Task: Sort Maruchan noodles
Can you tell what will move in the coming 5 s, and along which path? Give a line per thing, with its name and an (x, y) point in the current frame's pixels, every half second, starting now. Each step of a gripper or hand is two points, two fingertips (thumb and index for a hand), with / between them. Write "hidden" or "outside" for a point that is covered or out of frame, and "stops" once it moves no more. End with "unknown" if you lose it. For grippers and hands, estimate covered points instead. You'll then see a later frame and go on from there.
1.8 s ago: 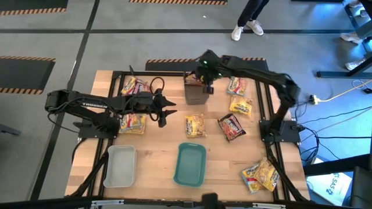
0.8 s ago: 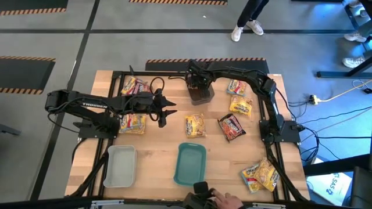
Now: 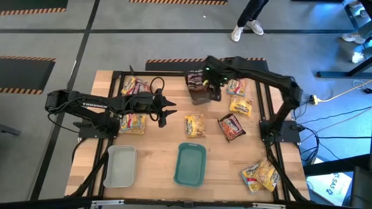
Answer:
black noodle packet: (231, 127) (231, 127) (231, 127) (231, 127) (226, 126) (220, 126) (216, 126) stops
robot's left gripper: (176, 105)/(177, 111) (176, 105)/(177, 110) (179, 104)/(180, 109) (188, 108)/(188, 113) (194, 112)/(195, 117) (201, 113)/(201, 118) (210, 121)/(211, 127) (211, 128)/(212, 133) stops
robot's right gripper: (210, 92)/(211, 84) (224, 113)/(226, 105) (236, 128)/(240, 121) (236, 131)/(239, 124) (225, 130)/(227, 122) (222, 127)/(223, 118) (225, 125)/(228, 119) (224, 122)/(228, 117) (223, 123)/(227, 118) (219, 127)/(223, 121) (216, 127)/(219, 123)

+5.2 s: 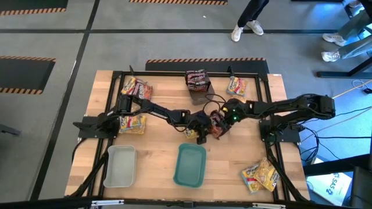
black noodle packet: (216, 124) (217, 122) (214, 111) (210, 101) (204, 92) (200, 88) stops
hand on the right: outside outside outside outside outside outside outside (221, 208)/(224, 203) (219, 206)/(219, 198) outside outside
robot's left gripper: (210, 128)/(210, 133) (208, 127)/(209, 132) (202, 122)/(202, 128) (188, 116)/(188, 121) (179, 109)/(180, 114) (179, 110)/(180, 115) stops
robot's right gripper: (216, 126)/(218, 123) (217, 123)/(218, 121) (217, 117)/(218, 114) (213, 106)/(214, 103) (205, 93)/(206, 90) (203, 92)/(202, 89) (203, 91)/(203, 88) (202, 93)/(202, 90) (200, 92)/(200, 87) (200, 88)/(200, 80) (202, 85)/(202, 78)

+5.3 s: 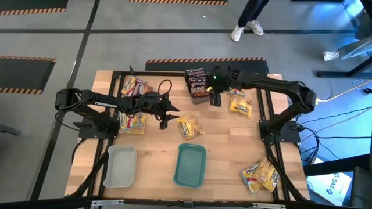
black noodle packet: (141, 93) (141, 93) (141, 94) (143, 95) (145, 96) (148, 98) (148, 99) (159, 103) (158, 109) stops
robot's left gripper: (180, 111)/(180, 117) (174, 101)/(177, 108) (143, 82)/(150, 87) (132, 86)/(140, 88) (136, 91)/(143, 93) (142, 92)/(148, 94) (148, 97)/(154, 101) (158, 102)/(163, 107) (157, 99)/(161, 105) (150, 96)/(155, 100) (149, 94)/(156, 99)
robot's right gripper: (208, 97)/(209, 89) (214, 119)/(216, 111) (214, 122)/(216, 115) (213, 124)/(215, 116) (211, 123)/(213, 116) (210, 123)/(212, 116) (209, 124)/(211, 116) (204, 120)/(204, 112) (194, 119)/(195, 110) (180, 117)/(181, 109) (168, 116)/(169, 108)

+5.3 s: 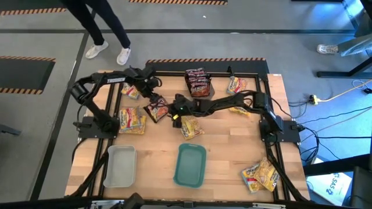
black noodle packet: (158, 109) (160, 113) (161, 113) (163, 109) (167, 107) (175, 112) (176, 113) (176, 111) (178, 109) (183, 106) (186, 104)
robot's left gripper: (152, 100)/(158, 104) (160, 109)/(164, 111) (162, 113)/(165, 115) (163, 107)/(164, 111) (169, 107)/(169, 112) (174, 112)/(174, 118) (176, 112)/(175, 117) (175, 109)/(175, 116) (166, 103)/(167, 111) (166, 102)/(167, 109) (172, 101)/(173, 110)
robot's right gripper: (167, 116)/(168, 108) (169, 114)/(170, 106) (169, 113)/(170, 106) (179, 113)/(180, 105) (181, 114)/(182, 106) (177, 117)/(178, 105) (175, 117)/(176, 109) (176, 114)/(176, 111) (182, 113)/(182, 109) (189, 109)/(189, 105) (190, 108)/(190, 104)

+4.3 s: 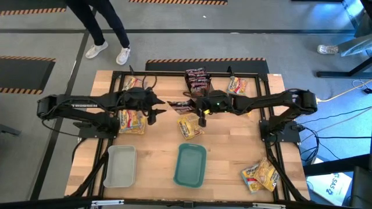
black noodle packet: (182, 107) (185, 105) (187, 104) (183, 105) (180, 104) (179, 104) (178, 106) (178, 108) (178, 107) (187, 101) (197, 92)
robot's left gripper: (165, 103)/(166, 110) (168, 101)/(170, 109) (177, 103)/(178, 112) (180, 102)/(180, 112) (180, 104)/(180, 110) (177, 104)/(178, 110) (177, 107)/(177, 112) (177, 106)/(178, 112) (177, 106)/(178, 112) (172, 103)/(173, 111) (171, 104)/(172, 113)
robot's right gripper: (187, 110)/(187, 107) (190, 108)/(190, 104) (190, 107)/(190, 104) (185, 108)/(185, 104) (182, 107)/(183, 104) (192, 113)/(193, 101) (189, 108)/(190, 95) (181, 115)/(181, 103) (180, 110)/(180, 106) (188, 104)/(188, 100) (202, 91)/(202, 88)

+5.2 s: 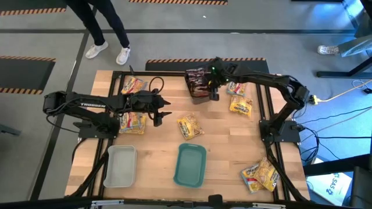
robot's left gripper: (171, 104)/(172, 113) (171, 104)/(172, 112) (171, 103)/(173, 112) (172, 105)/(173, 113) (174, 113)/(175, 121) (176, 120)/(177, 127) (176, 121)/(177, 128) (174, 124)/(178, 129) (175, 124)/(180, 128) (176, 110)/(180, 113) (172, 115)/(176, 119)
robot's right gripper: (203, 90)/(203, 87) (204, 94)/(204, 90) (205, 93)/(206, 84) (208, 107)/(208, 96) (205, 126)/(205, 115) (203, 129)/(204, 119) (202, 131)/(203, 121) (200, 131)/(203, 122) (197, 134)/(199, 125) (191, 132)/(193, 123) (195, 131)/(197, 122)

